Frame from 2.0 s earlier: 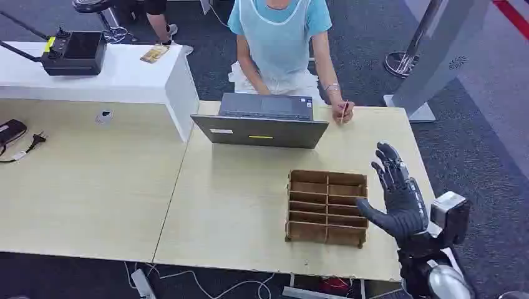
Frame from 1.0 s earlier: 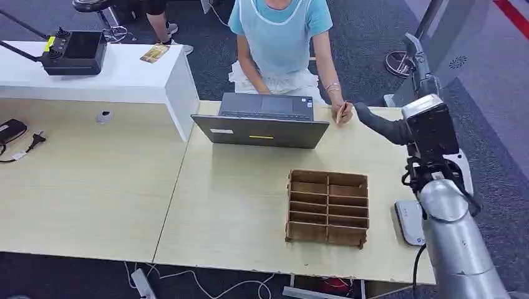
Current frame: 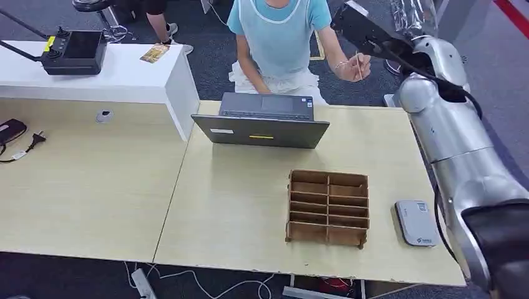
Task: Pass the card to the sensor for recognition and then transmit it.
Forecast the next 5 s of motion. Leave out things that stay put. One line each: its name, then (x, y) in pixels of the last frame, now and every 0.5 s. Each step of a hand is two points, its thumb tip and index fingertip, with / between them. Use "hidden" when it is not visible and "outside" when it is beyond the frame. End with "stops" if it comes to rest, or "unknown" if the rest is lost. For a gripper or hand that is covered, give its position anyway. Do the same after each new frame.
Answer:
yellow printed card: (359, 65) hidden hidden (393, 31) (388, 34) (391, 44) (424, 66) (475, 140) (458, 184) (444, 202) (434, 217)
black robot hand: (362, 35)/(398, 0) (372, 41)/(396, 0) (381, 41)/(391, 10) (388, 37)/(391, 20) (392, 36)/(397, 25) (400, 41)/(409, 30) (437, 59)/(447, 51) (489, 135)/(502, 130) (471, 179)/(481, 173) (455, 198)/(466, 193) (444, 214)/(454, 209)
human hand on the right: (355, 60)/(364, 56) (370, 53)/(379, 50) (379, 48)/(388, 46) (375, 47)/(388, 50) (354, 94)/(365, 96) (339, 125)/(346, 126) stops

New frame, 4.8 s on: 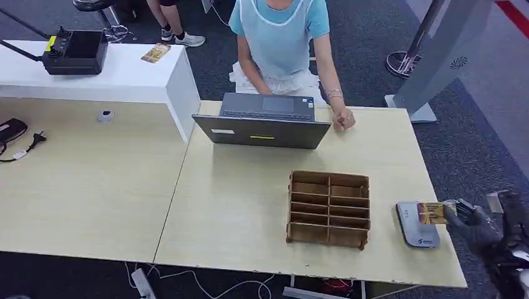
yellow printed card: (436, 213) (431, 224) (436, 225) (436, 225) (439, 220) (474, 116) (399, 40) (360, 39) (369, 44) stops
black robot hand: (446, 210)/(456, 205) (441, 220)/(450, 216) (446, 222)/(455, 218) (445, 222)/(455, 218) (447, 216)/(458, 213) (488, 113)/(499, 107) (408, 44)/(412, 34) (364, 41)/(358, 31) (373, 46)/(368, 36) (373, 46)/(368, 36) (372, 47)/(371, 26)
human hand on the right: (339, 126)/(345, 127) (339, 126)/(345, 127) (339, 126)/(345, 127) (339, 126)/(345, 127) (339, 126)/(345, 127) (337, 126)/(344, 127) (338, 126)/(345, 127) (339, 126)/(345, 127) (345, 123)/(352, 123) (356, 79)/(366, 81) (363, 50)/(375, 54)

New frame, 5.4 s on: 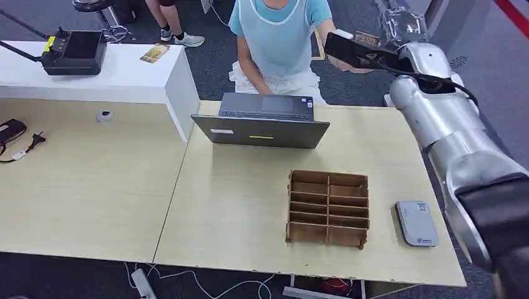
yellow printed card: (366, 45) (368, 47) (368, 64) (367, 90) (356, 102) (346, 114) (340, 120) (339, 121) (339, 118) stops
black robot hand: (369, 50)/(379, 2) (368, 35)/(407, 0) (370, 100)/(416, 55) (373, 217)/(412, 148) (367, 236)/(392, 175) (361, 255)/(373, 203) (355, 259)/(360, 210) (350, 254)/(352, 206) (347, 254)/(349, 206) stops
human hand on the right: (360, 52)/(378, 55) (359, 53)/(382, 56) (357, 69)/(383, 69) (355, 93)/(380, 90) (346, 106)/(366, 103) (337, 119)/(353, 115) (334, 124)/(347, 119) (334, 123)/(347, 118) (336, 123)/(348, 115) (337, 121)/(350, 109) (336, 120)/(350, 107)

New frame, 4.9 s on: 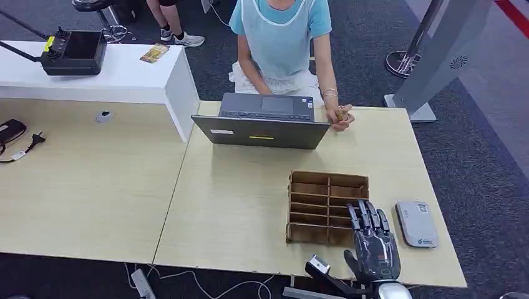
pale printed card: hidden hidden hidden (345, 232) (345, 226) (345, 221) (344, 216) (340, 212) (343, 190) (348, 154) (356, 107)
black robot hand: (346, 252)/(349, 204) (346, 247)/(349, 206) (348, 239)/(351, 221) (348, 237)/(349, 224) (349, 233)/(350, 221) (349, 228)/(351, 218) (349, 224)/(351, 215) (347, 220)/(348, 212) (351, 200)/(350, 192) (357, 168)/(355, 158) (365, 119)/(364, 109)

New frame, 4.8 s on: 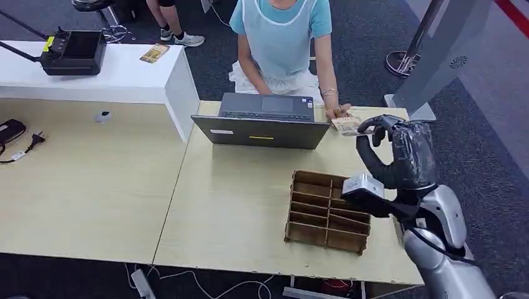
yellow printed card: (340, 114) (342, 116) (351, 100) (347, 64) (341, 58) (343, 78) (346, 97) (346, 111) (345, 116) stops
pale printed card: (352, 126) (362, 80) (368, 52) hidden (348, 57) (348, 76) (349, 94) (348, 108) (345, 115) stops
black robot hand: (361, 139)/(360, 129) (372, 90)/(369, 79) (376, 56)/(372, 45) (368, 46)/(364, 32) (364, 56)/(363, 41) (364, 55)/(371, 29) (364, 55)/(380, 17) (373, 51)/(393, 7) (395, 43)/(412, 0) (436, 123)/(450, 55) (413, 188)/(422, 120)
human hand on the left: (273, 97)/(270, 103) (273, 97)/(270, 103) (273, 97)/(270, 103) (273, 97)/(270, 103) (273, 97)/(270, 103) (273, 97)/(270, 103) (273, 97)/(270, 103) (274, 95)/(273, 102) stops
human hand on the right: (336, 119)/(350, 106) (337, 121)/(354, 109) (345, 101)/(365, 94) (344, 62)/(362, 60) (338, 58)/(354, 53) (338, 77)/(357, 75) (339, 96)/(359, 97) (339, 109)/(359, 112) (338, 114)/(355, 116) stops

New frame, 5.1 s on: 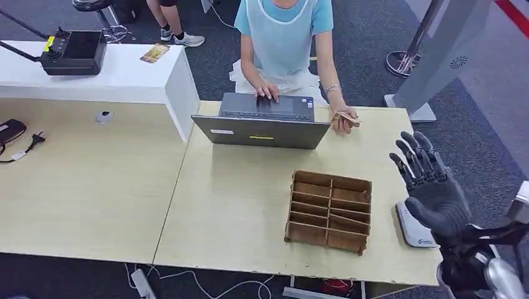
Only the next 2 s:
pale printed card: (347, 116) (338, 116) (343, 119) (339, 119) (336, 120)
black robot hand: (408, 202)/(417, 133) (390, 236)/(401, 161) (387, 241)/(395, 166) (376, 247)/(383, 172) (367, 251)/(373, 176)

